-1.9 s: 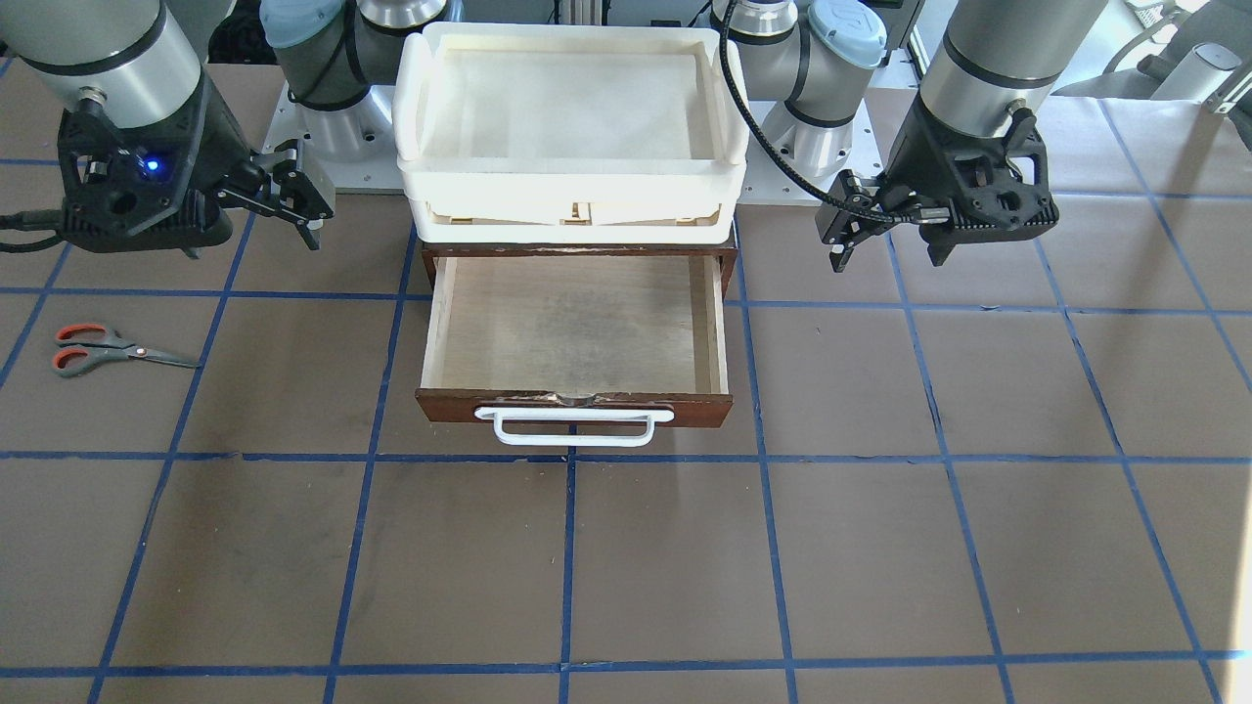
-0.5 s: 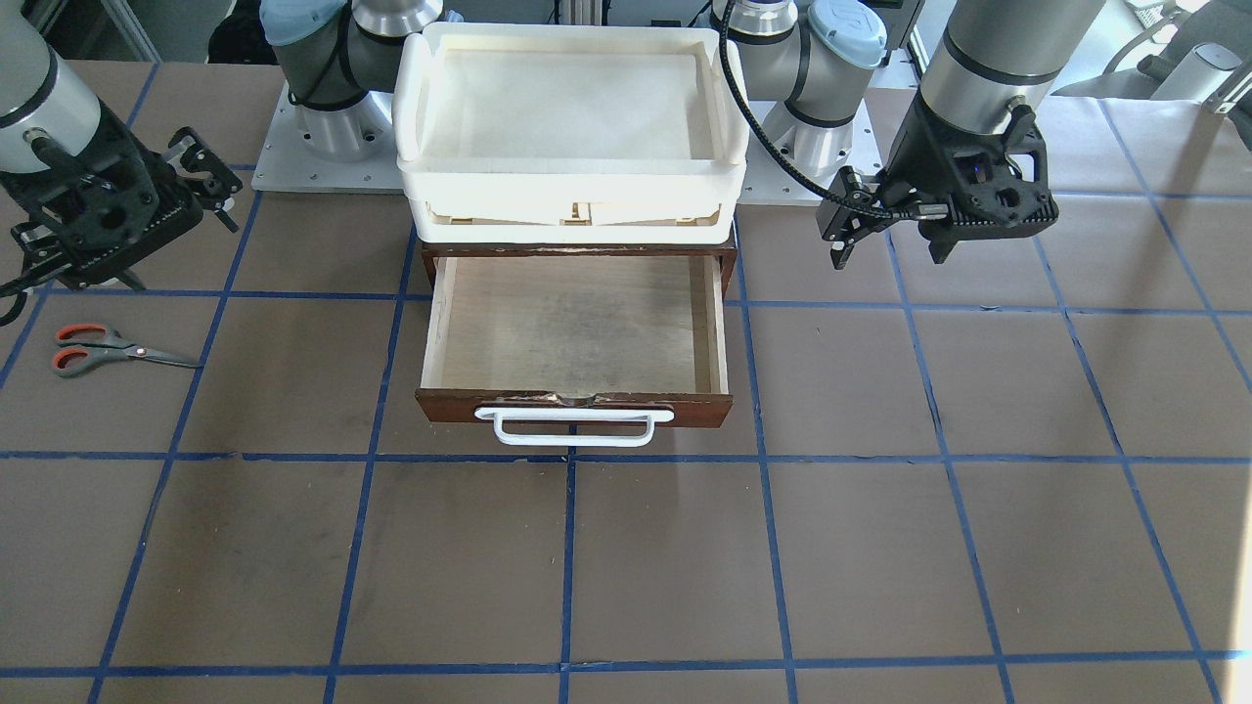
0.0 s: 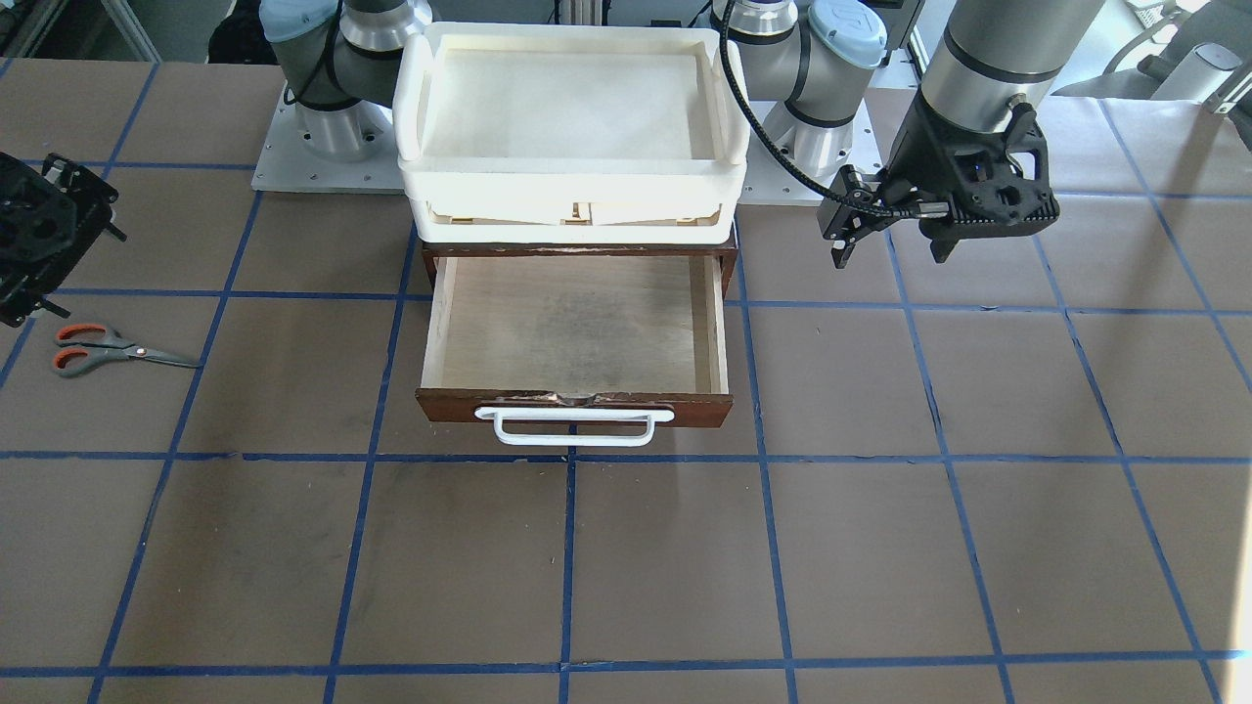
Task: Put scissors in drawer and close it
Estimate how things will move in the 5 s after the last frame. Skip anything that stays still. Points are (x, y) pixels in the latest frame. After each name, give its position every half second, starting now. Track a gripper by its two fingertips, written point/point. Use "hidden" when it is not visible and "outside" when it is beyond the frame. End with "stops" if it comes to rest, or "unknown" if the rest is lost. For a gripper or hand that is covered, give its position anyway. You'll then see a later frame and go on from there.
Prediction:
orange-handled scissors: (117, 352) (117, 352) (117, 352) (117, 352) (117, 352) (117, 352) (117, 352) (116, 351) (110, 351) (64, 364) (58, 372)
robot's right gripper: (160, 236)/(118, 303) (144, 266)/(115, 330) (171, 277)/(149, 336) (170, 296)/(152, 353) (176, 291)/(161, 348) (184, 293)/(169, 348) (179, 308)/(166, 353) (178, 316)/(171, 346) (177, 320)/(171, 341) (152, 328)/(145, 348) (85, 353)/(75, 374)

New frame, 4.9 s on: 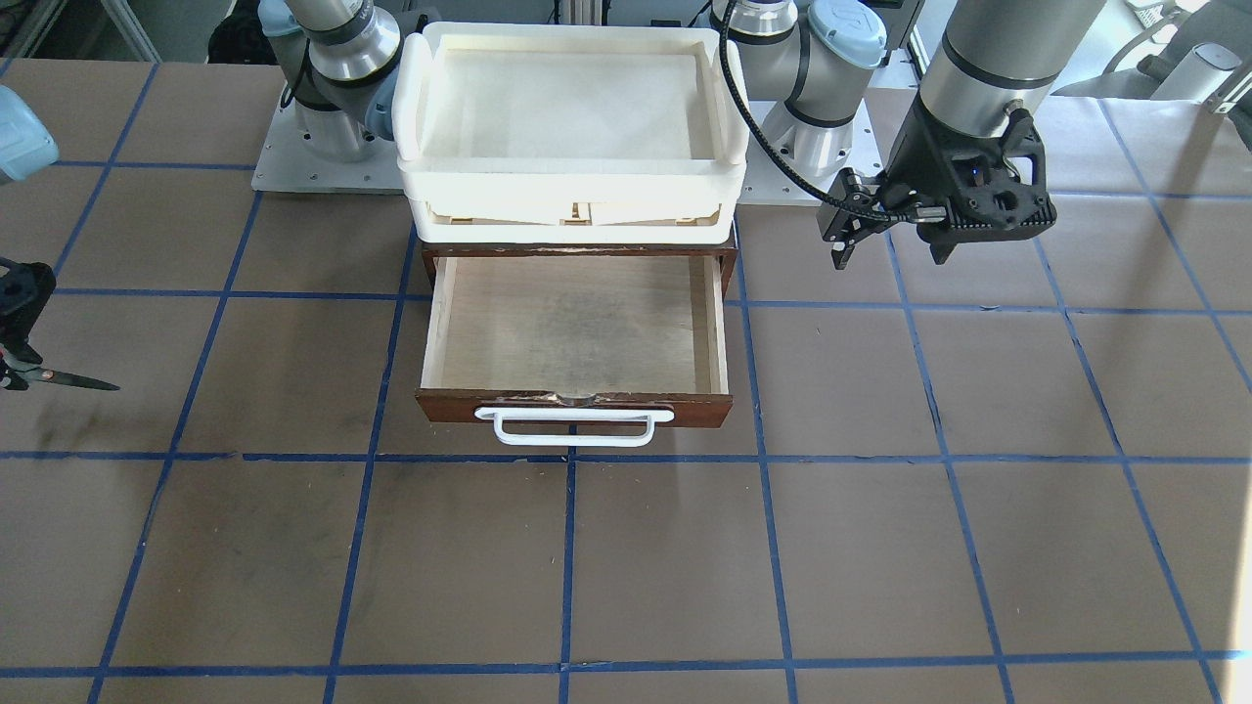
orange-handled scissors: (27, 374) (171, 368) (315, 362) (436, 356) (495, 349) (555, 341) (580, 341) (578, 345) (577, 349) stops
robot's right gripper: (96, 346)/(88, 368) (82, 370)/(69, 395) (236, 363)/(223, 390) (502, 320)/(495, 345) (590, 302)/(584, 326) (607, 300)/(603, 324) (600, 305)/(598, 329) (599, 309)/(596, 333) stops

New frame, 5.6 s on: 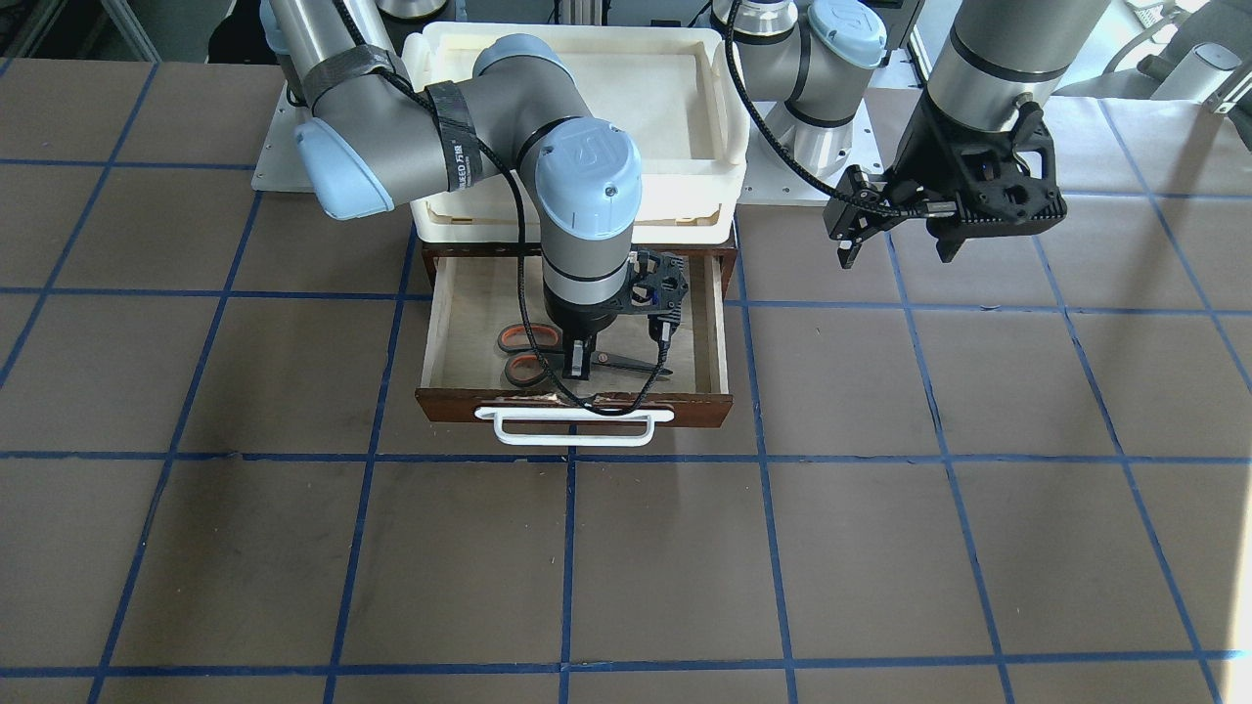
robot's left gripper: (945, 242)/(853, 251) (946, 243)/(854, 251) (946, 242)/(854, 251) (945, 242)/(853, 251) (945, 242)/(853, 251) (945, 242)/(853, 250) (946, 238)/(853, 247) (947, 245)/(855, 254) (949, 273)/(857, 282) (951, 323)/(856, 332) (862, 402)/(771, 411)
robot's right gripper: (600, 320)/(598, 343) (600, 320)/(598, 343) (601, 305)/(597, 349) (611, 280)/(603, 348) (564, 267)/(547, 339) (432, 237)/(374, 305) (396, 238)/(304, 271) (377, 240)/(278, 250) stops

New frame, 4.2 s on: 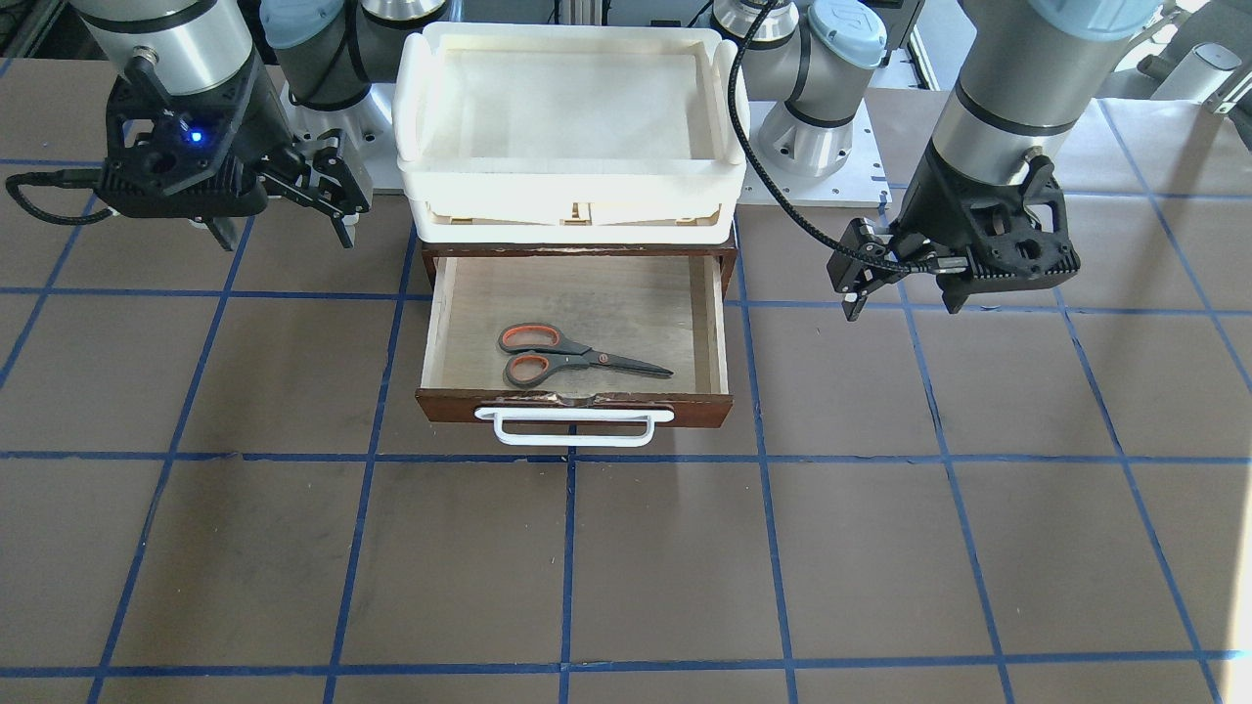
orange-handled scissors: (575, 358) (575, 358) (575, 358) (575, 358) (575, 356) (575, 348) (575, 341) (576, 330) (576, 315) (577, 300) (577, 285)
wooden drawer with white handle: (575, 342) (575, 342) (575, 342) (575, 342) (575, 341) (577, 335) (578, 330) (580, 322) (582, 312) (583, 303) (583, 294)
robot's left gripper: (950, 294)/(857, 303) (924, 353)/(828, 361) (811, 427)/(723, 433) (728, 454)/(648, 458) (687, 444)/(612, 449) (682, 421)/(608, 428) (683, 406)/(608, 414) (684, 390)/(610, 401) (685, 372)/(611, 384) (692, 347)/(619, 361) (696, 329)/(624, 344)

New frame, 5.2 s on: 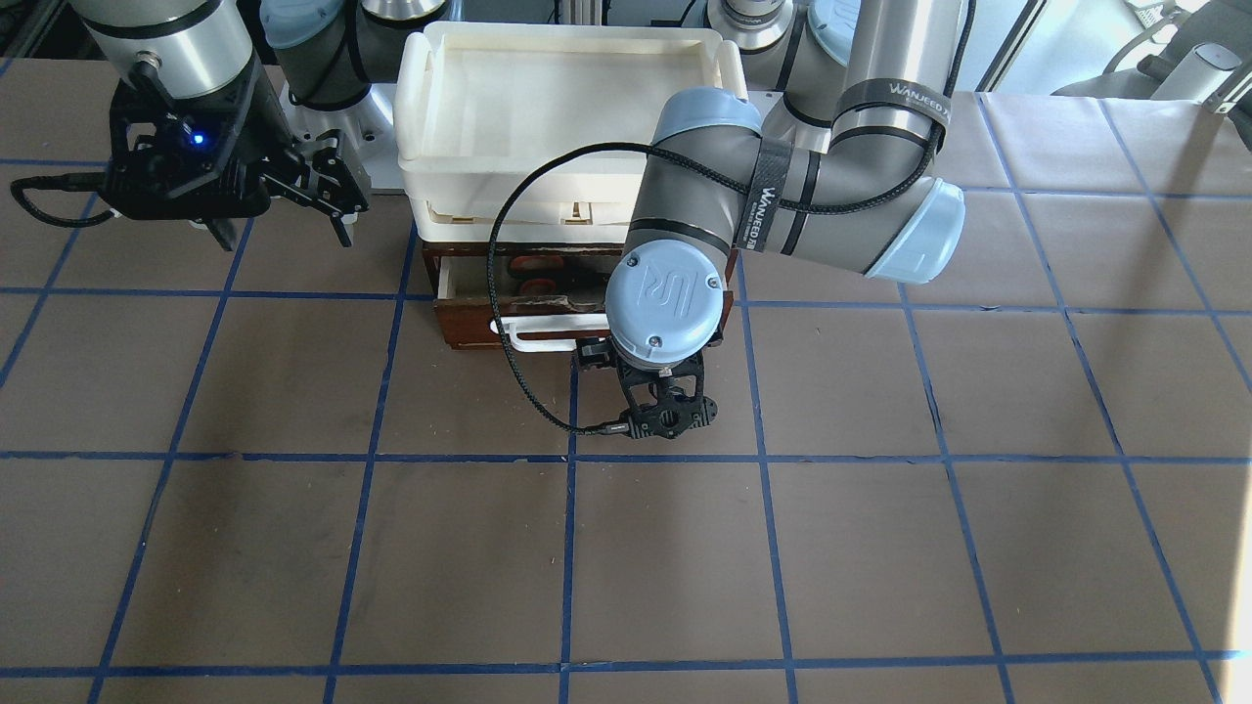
robot's left gripper: (698, 322)/(626, 337) (700, 300)/(629, 318) (699, 282)/(629, 301) (697, 276)/(628, 296) (696, 276)/(627, 295) (696, 273)/(627, 292) (701, 297)/(630, 316) (715, 377)/(636, 394) (779, 416)/(692, 434) (915, 378)/(822, 396) (973, 316)/(876, 328)
robot's right gripper: (370, 239)/(272, 245) (365, 227)/(266, 232) (365, 230)/(267, 229) (350, 194)/(252, 192) (335, 148)/(235, 146) (330, 162)/(231, 159) (334, 193)/(235, 190) (329, 209)/(229, 206) (330, 215)/(230, 213) (329, 206)/(228, 204) (327, 204)/(225, 202)

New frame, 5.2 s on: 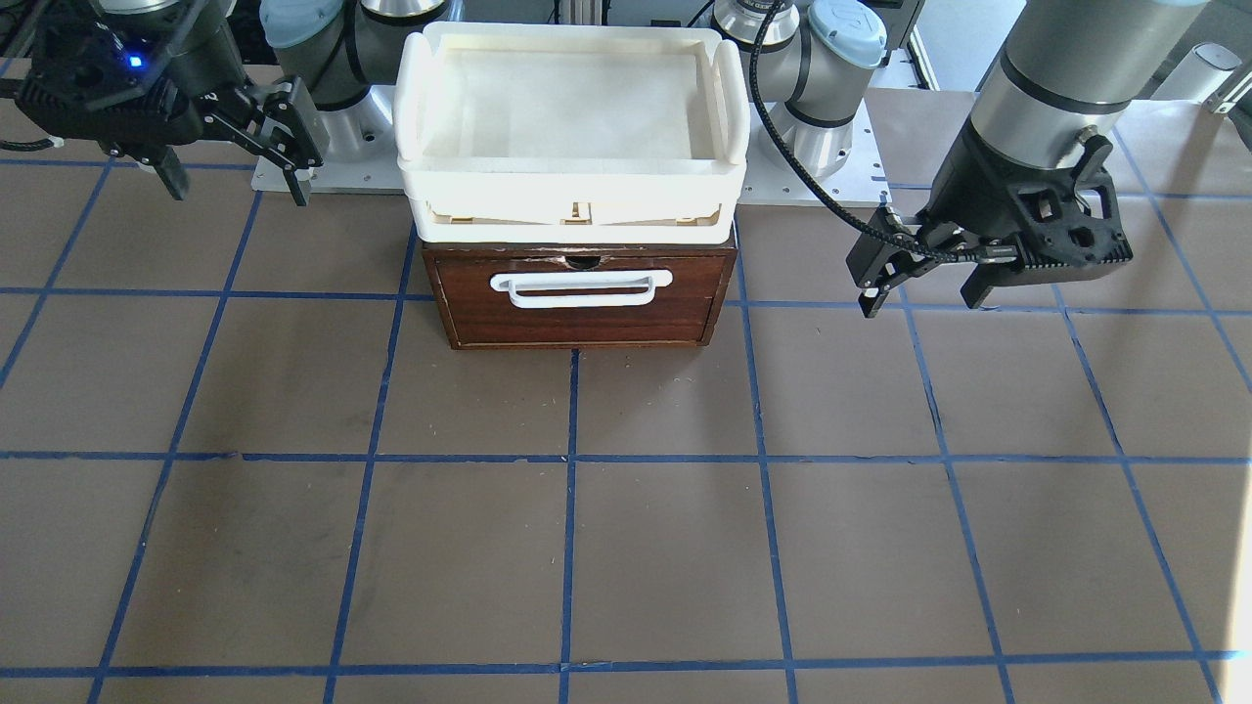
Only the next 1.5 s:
robot's left gripper: (966, 292)/(871, 304) (946, 255)/(854, 266) stops

